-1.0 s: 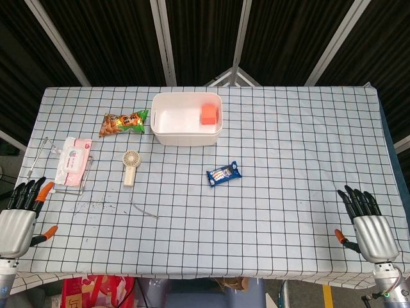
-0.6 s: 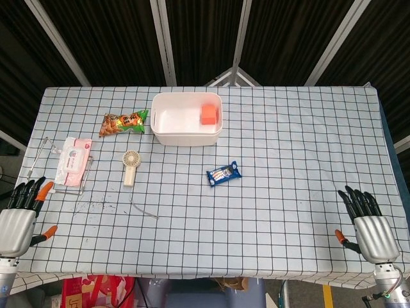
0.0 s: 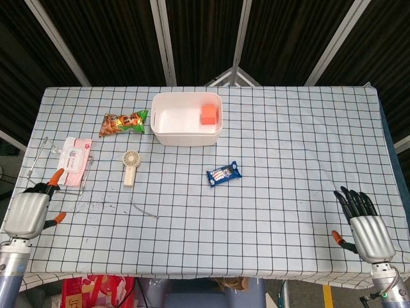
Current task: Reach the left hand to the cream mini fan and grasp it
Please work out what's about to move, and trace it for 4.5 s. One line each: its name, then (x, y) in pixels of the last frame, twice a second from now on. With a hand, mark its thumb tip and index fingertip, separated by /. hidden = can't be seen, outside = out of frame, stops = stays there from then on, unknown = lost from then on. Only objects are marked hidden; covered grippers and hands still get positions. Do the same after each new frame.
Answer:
left robot hand: (65, 213)/(63, 169) (93, 191)/(98, 162) (116, 193)/(122, 166) (120, 194)/(126, 167) (121, 193)/(128, 167) (122, 194)/(129, 167) (124, 194)/(130, 166) (119, 194)/(125, 165) (97, 205)/(98, 163) (68, 221)/(63, 179)

